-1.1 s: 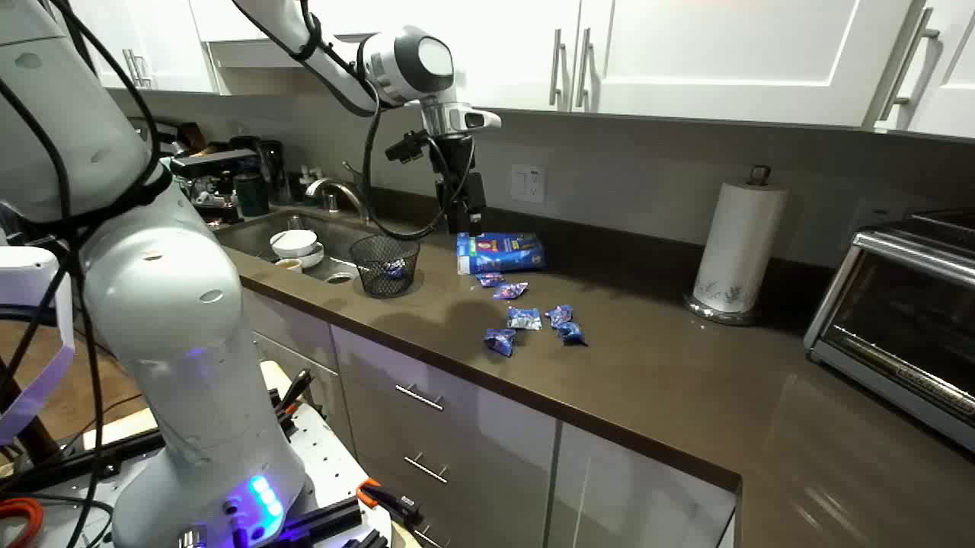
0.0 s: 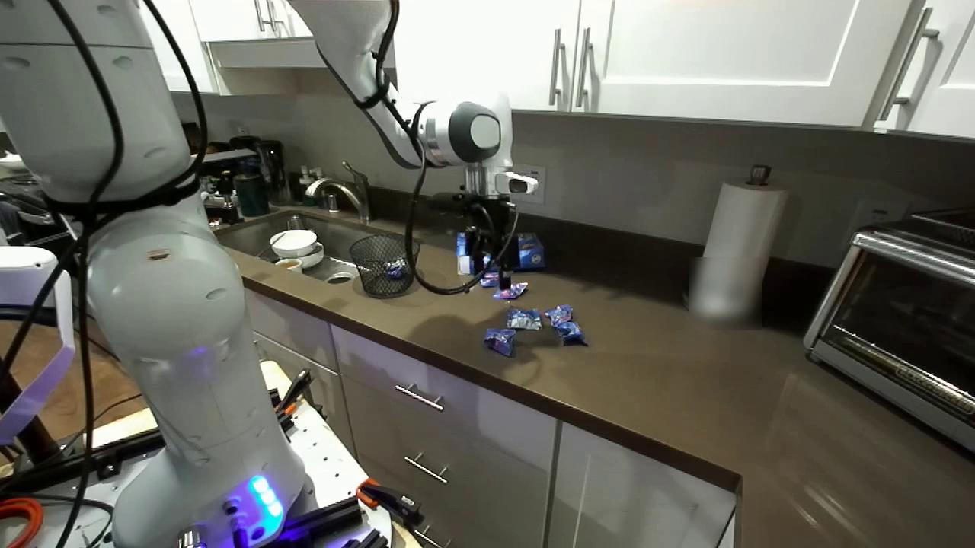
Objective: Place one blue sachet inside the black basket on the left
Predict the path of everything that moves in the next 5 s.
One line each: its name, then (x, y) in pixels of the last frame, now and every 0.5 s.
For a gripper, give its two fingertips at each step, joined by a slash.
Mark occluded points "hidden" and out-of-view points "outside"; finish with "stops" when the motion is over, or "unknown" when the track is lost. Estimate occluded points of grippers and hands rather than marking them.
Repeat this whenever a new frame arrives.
blue sachet: (500, 341) (500, 341) (500, 339) (489, 313) (450, 272) (417, 253) (392, 247) (379, 241) (377, 241) (376, 241) (379, 263)
gripper: (504, 288)/(480, 279) (507, 331)/(484, 318) (507, 341)/(494, 334) (490, 317)/(486, 315) (454, 271)/(450, 270) (413, 254)/(407, 255) (388, 248)/(382, 249) (380, 240)/(375, 240) (376, 236)/(370, 236) stops

